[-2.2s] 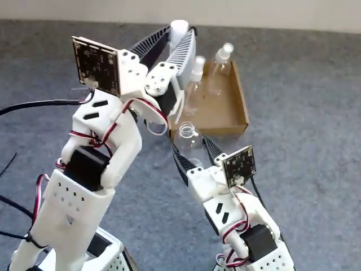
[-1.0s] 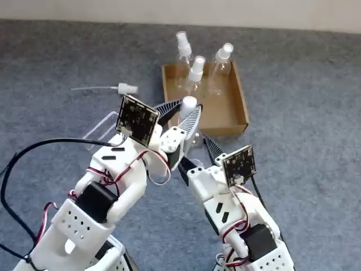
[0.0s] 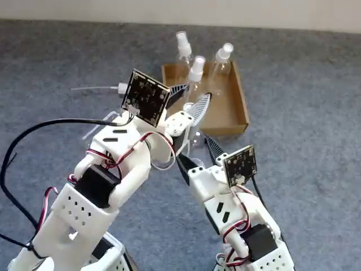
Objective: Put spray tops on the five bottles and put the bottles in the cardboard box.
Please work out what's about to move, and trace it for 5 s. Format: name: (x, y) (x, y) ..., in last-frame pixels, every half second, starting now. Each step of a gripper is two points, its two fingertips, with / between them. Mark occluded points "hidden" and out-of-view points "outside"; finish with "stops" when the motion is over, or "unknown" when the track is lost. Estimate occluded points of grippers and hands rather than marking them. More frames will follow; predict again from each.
white spray top with tube: (190, 124) (190, 123) (191, 123) (177, 115) (164, 108) (151, 100) (180, 89) (210, 78) (227, 73) (227, 75) (227, 77)
clear plastic bottle: (192, 148) (192, 148) (193, 148) (180, 142) (166, 135) (153, 128) (180, 114) (206, 101) (222, 93) (222, 95) (221, 96)
left gripper: (188, 85)/(210, 94) (187, 94)/(208, 103) (142, 84)/(180, 100) (138, 99)/(175, 117) (133, 114)/(169, 134) (129, 129)/(163, 150) (126, 130)/(163, 148) (123, 131)/(164, 147) stops
right gripper: (175, 146)/(205, 136) (175, 146)/(205, 136) (177, 145)/(208, 138) (164, 139)/(194, 130) (150, 132)/(180, 123) (137, 125)/(166, 116) (166, 108)/(193, 102) (195, 90)/(220, 88) (212, 80)/(236, 80) (212, 81)/(235, 82) (212, 82)/(235, 83)

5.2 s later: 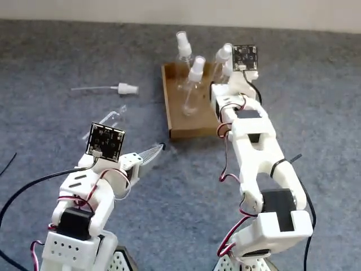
white spray top with tube: (227, 77) (231, 78) (235, 78) stops
clear plastic bottle: (221, 97) (224, 98) (228, 99) stops
clear plastic bottle: (103, 129) (103, 129) (103, 129) (103, 129) (103, 129) (103, 129) (103, 129) (132, 144) (160, 159) (189, 174) (198, 180)
left gripper: (121, 132)/(164, 146) (121, 132)/(164, 146) (121, 132)/(164, 146) (98, 129)/(139, 140) (38, 123)/(76, 127) (28, 121)/(61, 125) (92, 123)/(118, 139) (122, 138)/(146, 154) (153, 153)/(173, 168) (183, 168)/(200, 183) (194, 172)/(218, 190)
right gripper: (212, 83)/(235, 84) (212, 85)/(239, 86) (213, 87)/(243, 87) (194, 96)/(225, 93) (145, 114)/(173, 104) (145, 133)/(172, 120) (219, 151)/(248, 146) (236, 162)/(264, 158) (253, 173)/(279, 171) (270, 183)/(294, 183) (270, 183)/(294, 183)

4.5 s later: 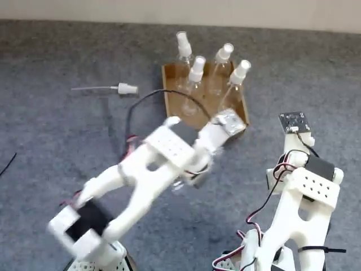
clear plastic bottle: (189, 174) (198, 180) (206, 184) (206, 184) (206, 184) (206, 184) (204, 185) (212, 198) hidden hidden hidden
left gripper: (183, 168)/(200, 183) (194, 172)/(218, 190) (186, 159)/(217, 177) (120, 94)/(154, 105) (121, 89)/(145, 105) (123, 84)/(136, 105) (125, 84)/(130, 95) (118, 91)/(124, 106) (110, 116)/(118, 124) (110, 126)/(119, 133) (108, 131)/(117, 138)
right gripper: (270, 183)/(294, 183) (270, 183)/(294, 183) (263, 183)/(288, 183) (233, 180)/(260, 179) (216, 176)/(242, 180) (198, 173)/(224, 181) (196, 173)/(215, 178) (204, 181)/(222, 182) (230, 190)/(248, 184) (252, 185)/(270, 180) (270, 180)/(288, 176)

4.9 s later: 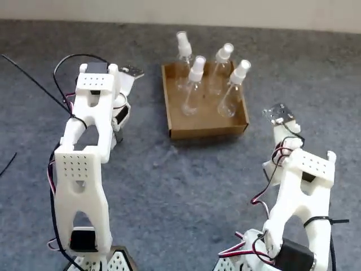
white spray top with tube: hidden hidden hidden hidden hidden hidden hidden hidden (106, 86) (167, 81) (189, 80)
clear plastic bottle: hidden (292, 195) hidden hidden hidden hidden hidden hidden (185, 141) (188, 153) (189, 153)
left gripper: (111, 134)/(120, 141) (100, 122)/(109, 128) (102, 151)/(111, 157) (115, 155)/(124, 160) (115, 155)/(124, 160) (115, 155)/(124, 161) (114, 147)/(124, 153) (104, 116)/(119, 120) (93, 61)/(116, 58) (158, 55)/(181, 59) (184, 53)/(204, 59)
right gripper: (270, 181)/(288, 177) (272, 177)/(291, 174) (272, 183)/(291, 180) (267, 190)/(287, 186) (270, 190)/(289, 186) (268, 194)/(288, 189) (261, 178)/(284, 173) (236, 142)/(263, 137) (171, 144)/(198, 133) (172, 152)/(199, 141) (172, 152)/(200, 141)

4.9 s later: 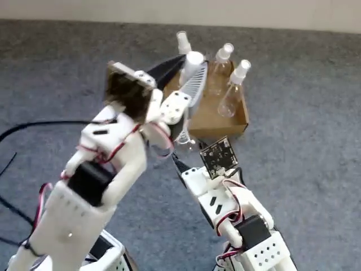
white spray top with tube: (190, 82) (184, 70) (187, 86) (189, 122) (188, 131) (189, 131) (191, 130) (207, 121) (209, 83) (194, 79) (175, 86)
clear plastic bottle: (189, 153) (189, 153) (189, 153) (189, 153) (192, 151) (194, 150) (196, 150) (210, 144) (207, 114) (190, 110) (171, 113)
left gripper: (186, 55)/(206, 62) (178, 43)/(198, 48) (182, 63)/(203, 69) (185, 105)/(203, 111) (181, 112)/(201, 121) (174, 107)/(195, 116) (167, 101)/(189, 110) (148, 96)/(173, 103) (129, 121)/(160, 131) (124, 128)/(156, 138) (122, 129)/(155, 138)
right gripper: (172, 152)/(200, 141) (172, 152)/(200, 141) (172, 152)/(200, 141) (173, 152)/(200, 139) (176, 148)/(203, 134) (177, 148)/(205, 135) (178, 147)/(208, 135) (194, 140)/(225, 130) (191, 105)/(224, 99) (174, 99)/(206, 94) (155, 103)/(186, 97)

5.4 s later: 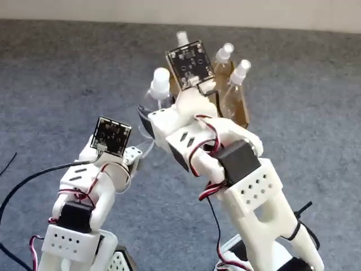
white spray top with tube: (160, 92) (178, 91) (196, 90) (210, 89) (210, 88) (211, 87) (210, 90) hidden hidden hidden (212, 98)
clear plastic bottle: (156, 116) (174, 114) (192, 113) (207, 112) (207, 110) (207, 110) (206, 112) stops
left gripper: (121, 130)/(154, 138) (118, 129)/(151, 137) (114, 128)/(148, 135) (111, 128)/(146, 133) stops
right gripper: (139, 106)/(170, 99) (160, 104)/(188, 98) (180, 101)/(206, 97) (197, 99)/(221, 96) (196, 98)/(221, 95) (196, 96)/(221, 94) (195, 100)/(220, 98) (194, 105)/(223, 102) (194, 107)/(226, 104) (195, 110)/(228, 106) (197, 113)/(229, 108)

